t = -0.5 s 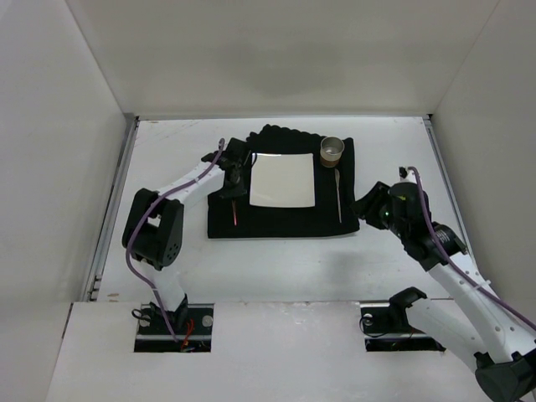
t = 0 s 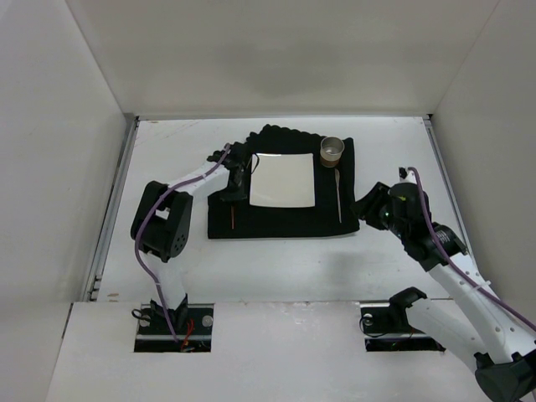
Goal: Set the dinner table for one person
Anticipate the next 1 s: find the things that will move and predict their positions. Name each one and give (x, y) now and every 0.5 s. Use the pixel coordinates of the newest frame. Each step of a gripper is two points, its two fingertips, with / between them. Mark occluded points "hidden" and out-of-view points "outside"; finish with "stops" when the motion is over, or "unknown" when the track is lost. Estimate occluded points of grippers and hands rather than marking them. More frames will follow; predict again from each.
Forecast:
left gripper: (229, 200)/(236, 200) (228, 200)/(237, 200) (221, 175)/(210, 179)

